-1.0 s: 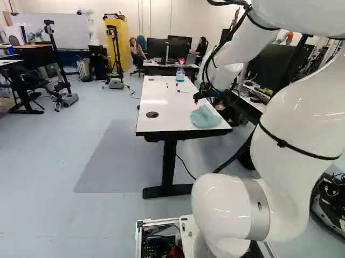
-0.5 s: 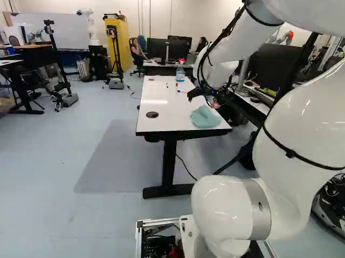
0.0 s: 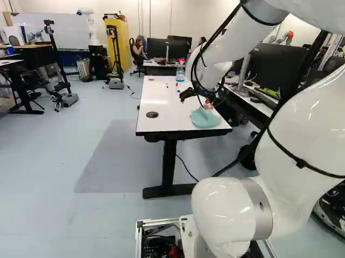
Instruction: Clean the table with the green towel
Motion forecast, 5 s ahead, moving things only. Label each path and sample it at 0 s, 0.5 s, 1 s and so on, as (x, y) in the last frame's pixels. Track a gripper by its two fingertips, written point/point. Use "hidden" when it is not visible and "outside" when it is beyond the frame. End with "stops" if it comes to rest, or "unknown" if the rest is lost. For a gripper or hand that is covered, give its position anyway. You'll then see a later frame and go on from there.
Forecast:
robot's right gripper: (183, 102)/(205, 103) (176, 104)/(197, 104) (174, 104)/(195, 104) (174, 104)/(195, 104) (174, 106)/(196, 106) (174, 108)/(196, 108) (175, 111)/(197, 111) (176, 114)/(198, 114) (176, 116)/(199, 116) stops

